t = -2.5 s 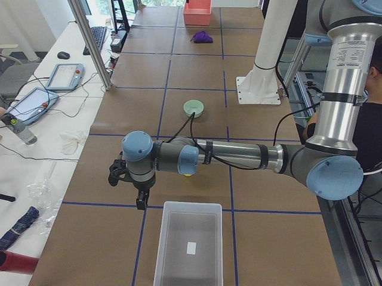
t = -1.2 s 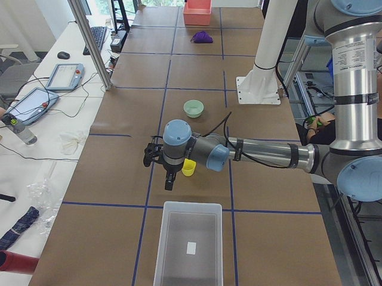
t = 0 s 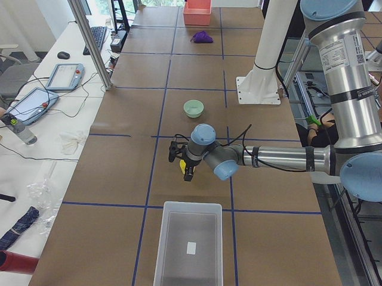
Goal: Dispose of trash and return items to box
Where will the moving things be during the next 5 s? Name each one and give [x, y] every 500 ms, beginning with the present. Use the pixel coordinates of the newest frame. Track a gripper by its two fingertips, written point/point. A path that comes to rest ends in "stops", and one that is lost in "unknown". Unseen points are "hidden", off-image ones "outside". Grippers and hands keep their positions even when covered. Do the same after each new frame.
yellow cup: [188, 167] [188, 167] [188, 167] [187, 167] [187, 166] [186, 158] [182, 149] [164, 145] [149, 143] [142, 149] [136, 155]
robot's left gripper: [185, 178]/[187, 161] [182, 178]/[184, 162] [183, 178]/[186, 162] [185, 177]/[187, 167] [186, 172]/[186, 170] [187, 161]/[187, 160] [184, 153]/[184, 153] [165, 148]/[165, 148] [146, 148]/[146, 147] [139, 153]/[139, 152] [129, 159]/[129, 159]
robot's right gripper: [186, 3]/outside [186, 3]/outside [186, 3]/outside [186, 3]/outside [186, 3]/outside [185, 3]/outside [188, 7]/[188, 5] [192, 19]/[192, 15] [198, 28]/[197, 25] [203, 36]/[201, 32] [204, 39]/[202, 35]

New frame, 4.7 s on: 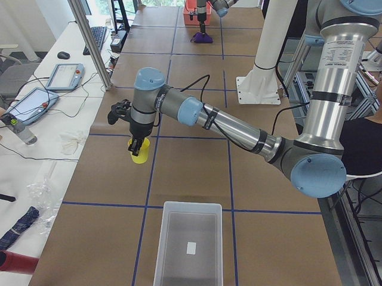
yellow cup: [139, 151] [134, 157] [129, 165] [138, 192] [149, 216] [171, 220] [189, 223] stops
purple cloth: [202, 38] [202, 38] [201, 37] [197, 33] [193, 27] [189, 18] [186, 10] [185, 8] stops
robot's left gripper: [135, 155]/[136, 155] [127, 162]/[128, 162] [124, 170]/[124, 169] [122, 197]/[122, 196] [146, 223]/[147, 222] [175, 229]/[175, 228] [186, 228]/[186, 228] [187, 225]/[188, 225] [187, 225]/[187, 224] [181, 232]/[187, 217] [170, 232]/[180, 213]
robot's right gripper: [204, 38]/[202, 34] [204, 40]/[203, 36] [203, 39]/[203, 38] [200, 32]/[200, 32] [196, 20]/[196, 20] [192, 6]/[192, 6] outside outside stops

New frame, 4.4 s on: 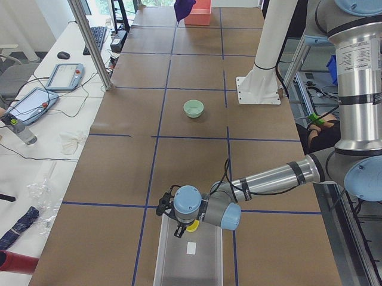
purple cloth: [184, 7] [183, 6] [183, 5] [185, 3] [189, 2] [195, 3] [199, 5] [199, 11] stops
robot's left gripper: [182, 231]/[187, 219] [172, 233]/[182, 214] [155, 204]/[164, 184] [148, 163]/[154, 145] [155, 139]/[158, 122] [167, 130]/[169, 114] [169, 125]/[170, 110] [176, 121]/[176, 107] [182, 115]/[182, 103] [190, 117]/[189, 105] [193, 120]/[192, 108]

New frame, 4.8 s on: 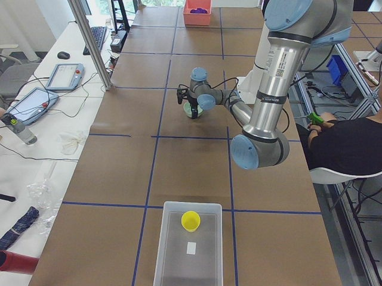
light green bowl: [193, 108] [194, 105] [194, 101] [188, 105] [178, 114] [167, 124] [171, 160] [180, 205] [188, 250] [187, 263] [186, 270]
robot's left gripper: [193, 119]/[192, 107] [195, 121]/[194, 113] [195, 115]/[195, 115] [189, 106]/[189, 106] [176, 110]/[176, 110] [165, 130]/[165, 129] [151, 175]/[152, 174] [162, 235]/[163, 234] [183, 265]/[183, 264] [179, 274]/[182, 264] [170, 274]/[180, 250]
robot's right gripper: outside outside [191, 2]/outside [191, 6]/[191, 1] stops

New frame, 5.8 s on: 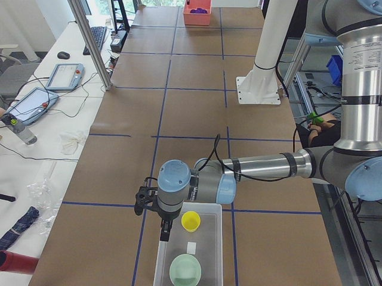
robot's left gripper: [165, 236]/[169, 212] [166, 221]/[169, 199] [167, 211]/[170, 190] [168, 209]/[170, 187] [171, 212]/[172, 191] [170, 212]/[171, 191] [168, 213]/[169, 191] stops

